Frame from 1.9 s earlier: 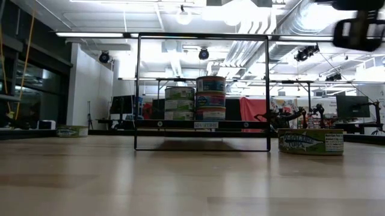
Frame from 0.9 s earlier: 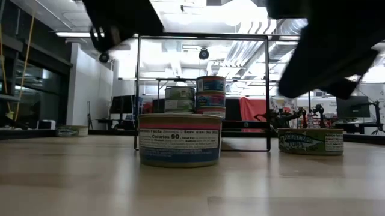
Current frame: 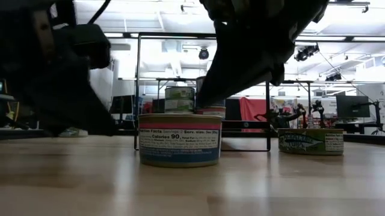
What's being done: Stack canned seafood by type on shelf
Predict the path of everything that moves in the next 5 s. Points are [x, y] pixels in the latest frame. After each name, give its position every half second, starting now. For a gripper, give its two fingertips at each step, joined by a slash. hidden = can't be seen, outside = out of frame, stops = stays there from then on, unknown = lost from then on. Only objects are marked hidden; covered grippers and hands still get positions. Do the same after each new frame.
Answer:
blue and pink salmon can: [180, 140] [208, 140] [210, 140] [211, 140] [214, 140] [215, 140] [217, 139] [220, 136] [242, 126] [241, 121] [237, 120]
black metal shelf: [203, 93] [203, 93] [203, 93] [202, 93] [196, 93] [193, 93] stops
robot's left gripper: [115, 135]/[115, 135] [159, 159]/[159, 159] [162, 157]/[162, 157] [159, 158]/[159, 158] [173, 148]/[173, 148] [174, 147]/[174, 147] [175, 145]/[175, 145] [182, 135]/[182, 135] [195, 103]/[195, 103] [220, 62]/[220, 62] [168, 24]/[168, 24]
robot's right gripper: [199, 104]/[199, 104] [213, 113]/[213, 113] [243, 97]/[243, 97] [259, 82]/[259, 82] [251, 69]/[251, 69] [235, 108]/[235, 108] [243, 117]/[243, 117] [249, 126]/[249, 126] [260, 130]/[260, 130] [256, 129]/[256, 129] [264, 73]/[264, 73]

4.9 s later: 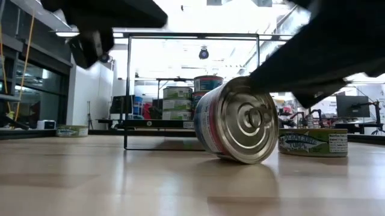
blue and pink salmon can: [236, 120] [241, 120] [247, 121] [250, 121] [250, 121] [249, 120] [227, 79] hidden [162, 30] [164, 60] [167, 84]
robot's left gripper: [169, 28]/[169, 28] [186, 43]/[191, 23] [203, 80]/[227, 61] [220, 84]/[251, 60] [225, 101]/[257, 80] [227, 125]/[261, 111] [235, 113]/[255, 101] outside [157, 31]/[165, 21] [154, 80]/[157, 70] [164, 83]/[166, 72]
robot's right gripper: [244, 93]/[244, 93] [359, 45]/[359, 45] outside outside outside [379, 67]/[379, 67] [377, 67]/[377, 67] outside [356, 71]/[356, 71] [321, 78]/[321, 78] [283, 88]/[283, 88]

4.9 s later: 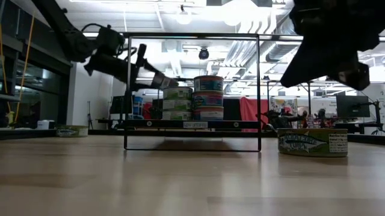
blue and pink salmon can: [165, 84] [175, 86] [178, 88] [180, 88] stops
robot's left gripper: [160, 85]/[163, 75] [170, 89]/[173, 79] [172, 90]/[178, 73] [174, 88]/[180, 72] [173, 90]/[180, 74] [170, 94]/[179, 78] [164, 90]/[174, 79] [160, 70]/[168, 56] [133, 66]/[134, 66] [119, 45]/[119, 45] [54, 56]/[54, 56]
robot's right gripper: [283, 85]/[283, 85] [285, 91]/[285, 91] [285, 91]/[285, 91] [284, 91]/[284, 91] [284, 91]/[284, 91] [284, 91]/[284, 91] [283, 90]/[283, 90] [280, 89]/[280, 89] [264, 62]/[264, 62] [276, 36]/[276, 36] [288, 43]/[288, 43]

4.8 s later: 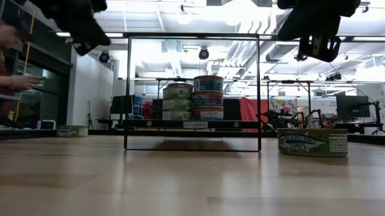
blue and pink salmon can: hidden hidden hidden hidden [47, 143] [144, 143] [168, 143] [168, 143] [168, 143] [171, 144] [157, 137]
robot's left gripper: [109, 44]/[109, 44] outside outside outside outside [163, 81]/[163, 81] [138, 55]/[138, 55] [133, 102]/[133, 102] [134, 102]/[134, 102] [132, 117]/[132, 117] [128, 126]/[128, 126]
robot's right gripper: [280, 39]/[280, 39] [314, 47]/[314, 47] [384, 36]/[384, 37] [372, 35]/[372, 35] [384, 17]/[384, 17] outside [290, 39]/[290, 39] [246, 124]/[246, 124] [228, 130]/[228, 130] [223, 132]/[223, 132] [207, 123]/[207, 123]

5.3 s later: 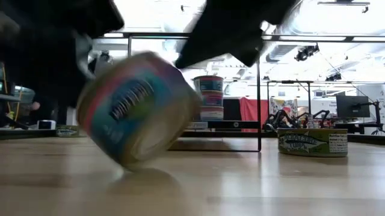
blue and pink salmon can: [138, 110] [118, 114] [109, 117] [113, 117] [117, 117] [127, 118] [132, 119] [138, 119] [152, 119] [148, 40] [158, 47]
robot's left gripper: [114, 136]/[114, 136] [81, 128]/[81, 128] outside outside outside outside [103, 11]/outside [150, 63]/[122, 33] [157, 110]/[135, 107] [151, 48]/[136, 29] outside
robot's right gripper: [178, 78]/[178, 78] [172, 44]/[172, 44] [331, 18]/[331, 18] [194, 77]/[194, 77] [137, 76]/[137, 76] [110, 67]/[110, 67] [219, 8]/[219, 8] outside outside [326, 10]/[326, 10] [308, 23]/[308, 23]

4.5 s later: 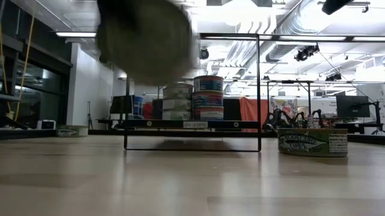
blue and pink salmon can: [148, 40] [158, 47] [169, 56] [183, 71] [178, 74] [177, 74] [179, 76] stops
robot's left gripper: [151, 48]/[136, 29] outside [172, 45]/[172, 50] [180, 67]/[178, 74] [176, 71]/[173, 79] [175, 70]/[171, 82] [175, 71]/[170, 80] [156, 44]/[157, 47] [120, 35]/[118, 21] [83, 22]/[83, 22] outside
robot's right gripper: [326, 10]/[326, 10] [308, 23]/[308, 23] [276, 27]/[276, 27] [271, 37]/[271, 37] [273, 39]/[273, 39] [272, 38]/[272, 38] [272, 38]/[272, 38] [275, 33]/[275, 33] [311, 16]/[311, 16] [315, 51]/[315, 51] [337, 104]/[337, 104]

